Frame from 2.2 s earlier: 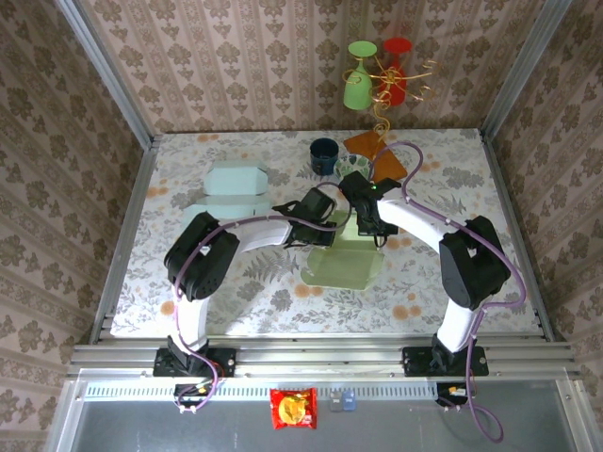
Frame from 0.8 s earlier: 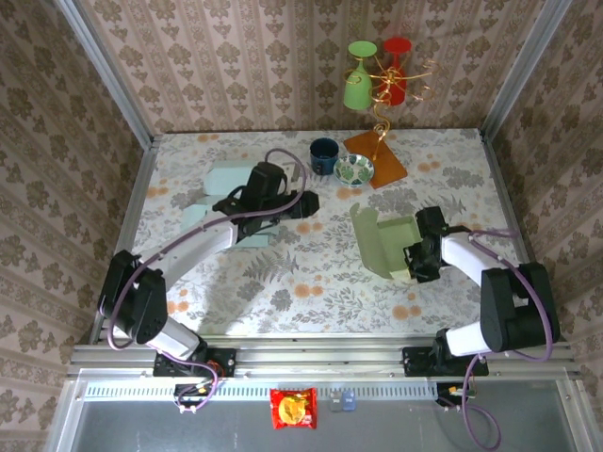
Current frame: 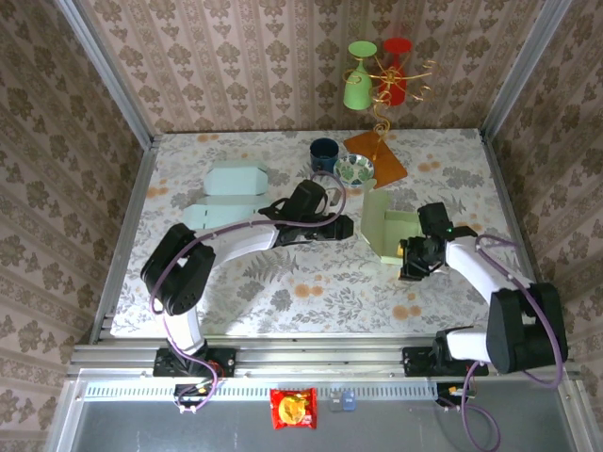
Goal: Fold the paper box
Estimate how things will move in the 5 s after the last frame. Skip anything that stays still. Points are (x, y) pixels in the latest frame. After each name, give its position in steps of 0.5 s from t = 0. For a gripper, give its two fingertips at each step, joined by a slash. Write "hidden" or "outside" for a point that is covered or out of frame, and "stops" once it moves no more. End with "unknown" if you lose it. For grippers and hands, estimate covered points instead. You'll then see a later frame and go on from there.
light green paper box: (392, 230) (393, 232) (393, 234) (394, 236) (385, 233) (380, 230) (378, 226) (378, 224) (379, 223) (380, 222) (374, 220)
robot's left gripper: (342, 231)/(352, 231) (349, 227)/(360, 227) (352, 229)/(363, 229) (356, 228)/(367, 229) (334, 216)/(346, 218) (324, 221)/(337, 225) (328, 211)/(341, 216) (336, 201)/(349, 209) (342, 201)/(351, 207) (349, 204)/(353, 207) (352, 203)/(352, 203)
robot's right gripper: (400, 256)/(400, 273) (382, 200)/(397, 214) (368, 201)/(384, 210) (370, 205)/(376, 208) (391, 199)/(391, 200) (395, 199)/(395, 200) (394, 194)/(395, 201) (412, 177)/(427, 193) (410, 212)/(429, 218) (408, 212)/(419, 214) (405, 208)/(406, 208)

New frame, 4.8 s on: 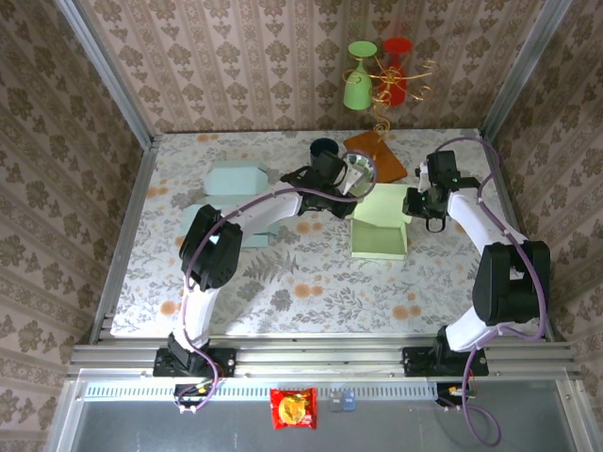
light green paper box: (381, 221) (364, 219) (354, 218) (350, 222) (351, 224) (353, 224) (355, 223) (356, 226) (356, 232) stops
robot's left gripper: (351, 206)/(352, 207) (344, 199)/(345, 199) (332, 198)/(333, 199) (328, 206)/(330, 207) (326, 213)/(327, 213) (328, 212)/(328, 213) (330, 211)/(330, 211) (334, 209)/(334, 209) (337, 212)/(337, 212) (335, 225)/(340, 228) (322, 243)/(336, 249)
robot's right gripper: (407, 209)/(411, 209) (397, 206)/(398, 206) (381, 209)/(382, 209) (376, 214)/(384, 215) (377, 226)/(394, 232) (396, 193)/(409, 206) (382, 199)/(391, 211) (377, 208)/(384, 219) (377, 218)/(383, 226) (380, 233)/(384, 238) (379, 232)/(384, 237)

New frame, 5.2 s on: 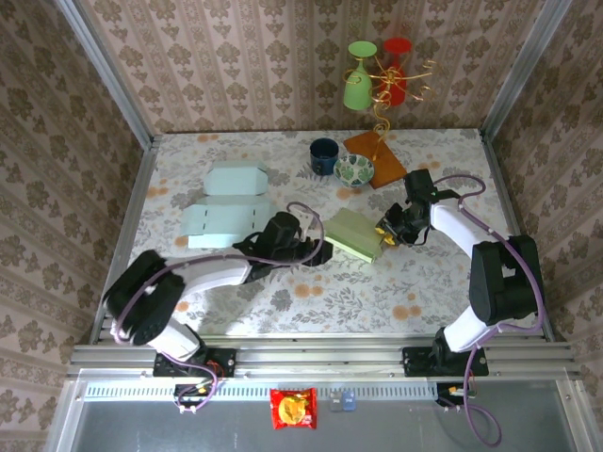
robot's left gripper: (316, 244)/(331, 248) (302, 192)/(319, 191) (318, 217)/(334, 218) (323, 223)/(337, 224) (321, 222)/(336, 223) (330, 225)/(345, 226) (333, 231)/(345, 231) (333, 234)/(342, 234) (327, 234)/(331, 234) stops
robot's right gripper: (379, 232)/(385, 238) (377, 234)/(389, 244) (374, 235)/(387, 246) (374, 237)/(388, 248) (374, 241)/(389, 251) (374, 243)/(389, 252) (374, 244)/(387, 252) (376, 246)/(386, 252) (376, 246)/(391, 257) (372, 234)/(384, 247) (369, 233)/(381, 249)

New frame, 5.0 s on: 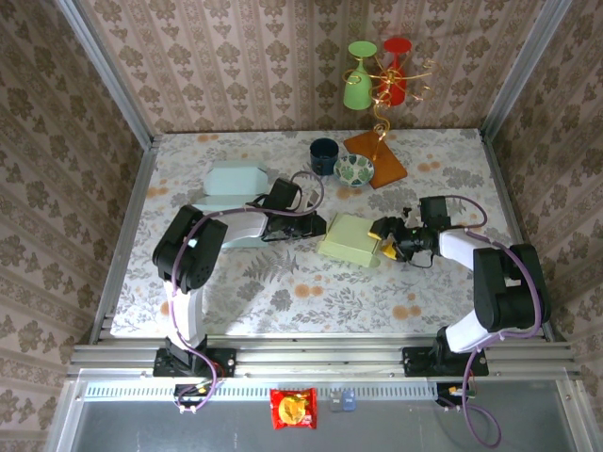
light green paper box: (351, 240) (350, 238) (347, 234) (350, 233) (351, 235) (348, 237) (352, 239) (356, 241) (360, 239) (361, 238) (365, 240)
robot's left gripper: (325, 233)/(327, 232) (324, 231)/(326, 231) (322, 230)/(325, 229) (314, 218)/(324, 217) (321, 231)/(330, 253) (292, 218)/(309, 234) (307, 213)/(314, 245) (323, 216)/(323, 247) (330, 226)/(329, 258) (340, 223)/(339, 254) (342, 224)/(342, 247)
robot's right gripper: (369, 233)/(381, 248) (366, 231)/(374, 244) (365, 230)/(370, 241) (365, 228)/(370, 239) (370, 230)/(372, 243) (368, 238)/(369, 251) (371, 240)/(372, 252) (374, 241)/(376, 254) stops

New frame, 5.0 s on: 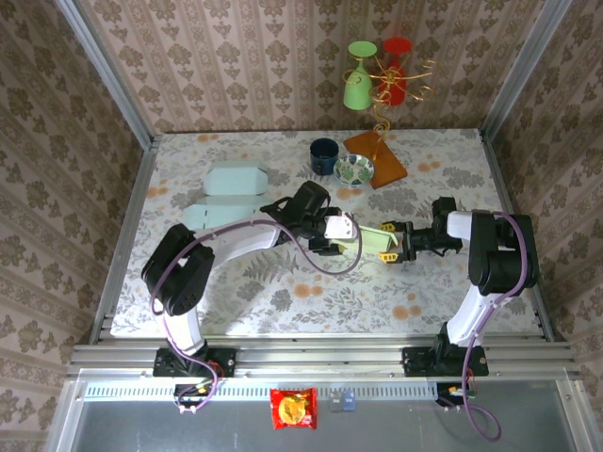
robot's right gripper: (375, 235)/(377, 256) (387, 232)/(388, 255) (394, 225)/(395, 248) (414, 211)/(419, 228) (403, 220)/(421, 226) (388, 230)/(410, 235) (385, 230)/(402, 235) (387, 226)/(405, 229) (389, 222)/(403, 223) (392, 222)/(398, 222) (394, 221)/(395, 221)

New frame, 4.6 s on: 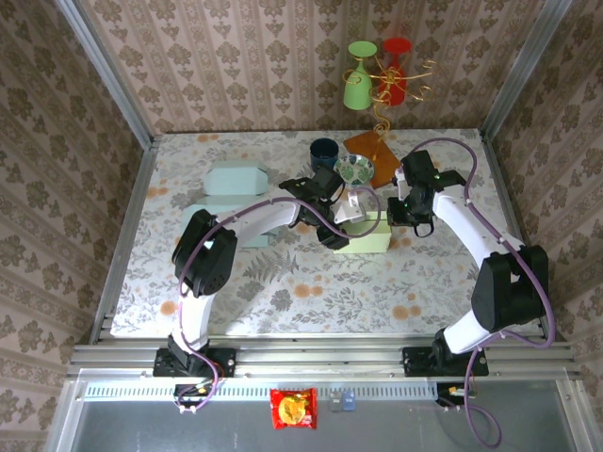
robot's left gripper: (339, 227)/(344, 243) (339, 227)/(344, 241) (340, 229)/(344, 242) (339, 225)/(346, 242) (324, 212)/(335, 224) (324, 204)/(334, 213) (325, 216)/(333, 225) (329, 218)/(334, 224) (330, 219)/(333, 222) (332, 221)/(332, 221) (333, 223)/(334, 223)

